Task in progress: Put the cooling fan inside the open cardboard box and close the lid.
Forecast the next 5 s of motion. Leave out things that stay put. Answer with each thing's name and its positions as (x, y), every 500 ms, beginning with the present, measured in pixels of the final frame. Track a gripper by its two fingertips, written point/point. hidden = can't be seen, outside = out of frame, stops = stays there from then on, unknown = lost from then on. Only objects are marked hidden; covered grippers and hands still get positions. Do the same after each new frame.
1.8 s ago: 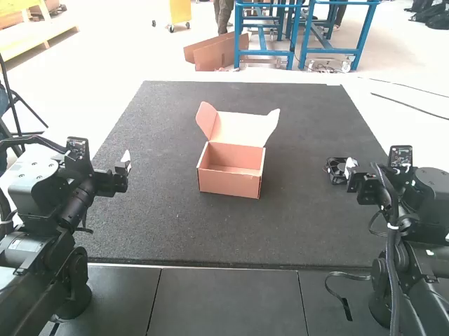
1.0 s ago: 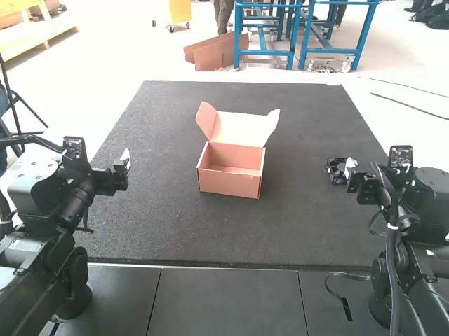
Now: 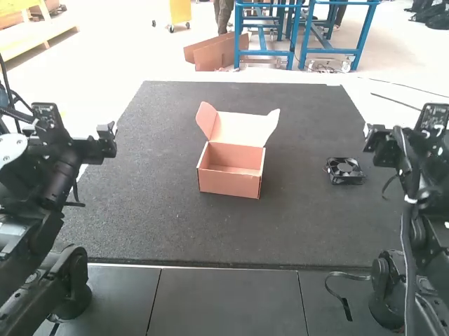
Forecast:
robot's left gripper: (64, 114)/(109, 113) (74, 86)/(117, 88) (77, 88)/(120, 91) (76, 85)/(119, 88) (83, 90)/(124, 93) (86, 95)/(127, 98) stops
robot's right gripper: (374, 117)/(419, 119) (381, 73)/(426, 78) (374, 94)/(413, 99) (383, 133)/(421, 133) (372, 155)/(404, 157) (367, 157)/(397, 159) (359, 162)/(388, 165) (357, 165)/(386, 169) (357, 168)/(385, 171) (357, 170)/(385, 173) (367, 172)/(368, 172)

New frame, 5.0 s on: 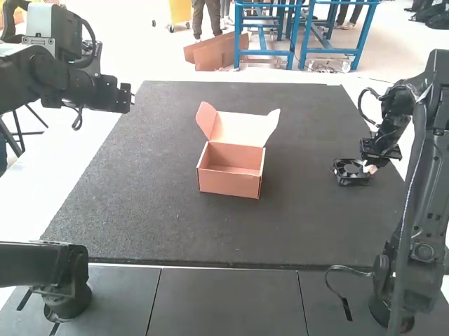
black cooling fan: (351, 171) (348, 167) (311, 134) (273, 113) (235, 134) (229, 138) (229, 151) (231, 161) (231, 164) (231, 168) (232, 171)
robot's left gripper: (88, 98)/(128, 100) (88, 98)/(128, 100) (96, 120)/(134, 124) (97, 121)/(135, 126) (96, 117)/(135, 122) (96, 117)/(135, 122) (96, 117)/(135, 122) (96, 116)/(135, 122) (96, 113)/(135, 118) (108, 114)/(144, 119) (133, 112)/(166, 118)
robot's right gripper: (367, 172)/(368, 172) (364, 166)/(364, 166) (352, 107)/(352, 107) (288, 121)/(288, 121) (254, 139)/(254, 139) (246, 142)/(246, 142) (247, 154)/(247, 154) (247, 162)/(248, 162) (221, 126)/(247, 137) (247, 103)/(277, 108) (267, 108)/(297, 112)

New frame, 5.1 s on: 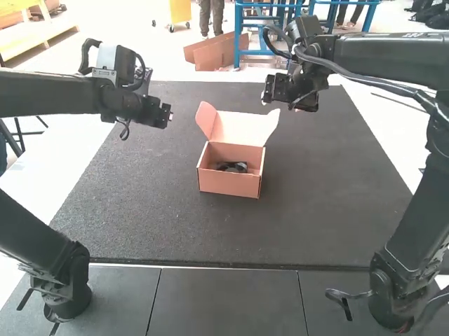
robot's left gripper: (136, 110)/(168, 116) (145, 106)/(175, 111) (152, 103)/(181, 108) (166, 101)/(194, 107) (171, 104)/(199, 110) stops
robot's right gripper: (267, 102)/(296, 107) (265, 108)/(293, 112) (265, 100)/(293, 105) (268, 103)/(294, 108) (271, 106)/(289, 110) (273, 108)/(285, 111) (276, 109)/(282, 110) (276, 109)/(280, 110) (277, 115)/(277, 115) (277, 115)/(277, 115) (264, 118)/(264, 118)

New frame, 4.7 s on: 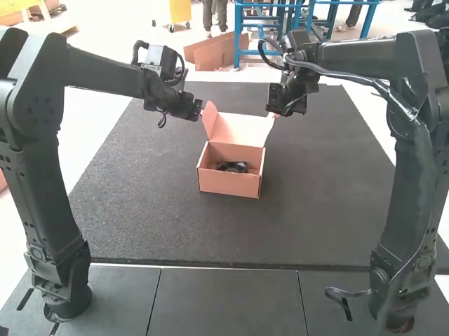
robot's left gripper: (170, 107)/(198, 112) (170, 110)/(198, 116) (176, 115)/(203, 122) (173, 111)/(202, 118) (180, 119)/(208, 127) (176, 122)/(205, 130) (171, 127)/(201, 135) (167, 127)/(197, 135) (159, 115)/(191, 122) (159, 90)/(193, 96) (194, 85)/(225, 93)
robot's right gripper: (273, 115)/(273, 115) (264, 119)/(264, 119) (261, 124)/(261, 124) (261, 130)/(261, 130) (261, 139)/(261, 139) (261, 151)/(261, 151) (260, 158)/(260, 158) (259, 169)/(259, 169) (247, 165)/(273, 162) (240, 130)/(267, 127) (275, 100)/(305, 97)

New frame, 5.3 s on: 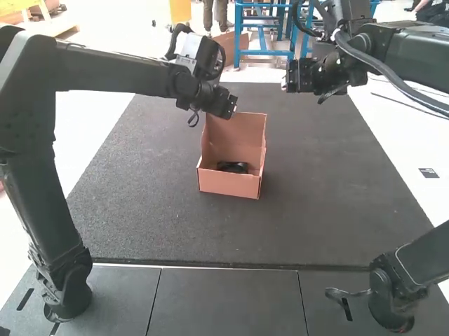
cardboard box with hinged lid: (232, 154) (232, 162) (231, 170) stops
robot's left gripper: (199, 97)/(230, 106) (194, 119)/(223, 131) (199, 149)/(227, 162) (200, 140)/(228, 155) (171, 55)/(206, 63) (119, 44)/(163, 51) (87, 89)/(132, 92) (94, 117)/(137, 122) (110, 142)/(149, 149) (87, 157)/(127, 156) (72, 158)/(114, 154)
robot's right gripper: (286, 87)/(317, 86) (286, 91)/(317, 91) (308, 88)/(340, 90) (308, 92)/(341, 94) (305, 94)/(338, 95) (309, 92)/(342, 90) (349, 95)/(393, 90) (356, 110)/(403, 104) (341, 139)/(383, 131) (333, 163)/(370, 160) (353, 161)/(392, 165)

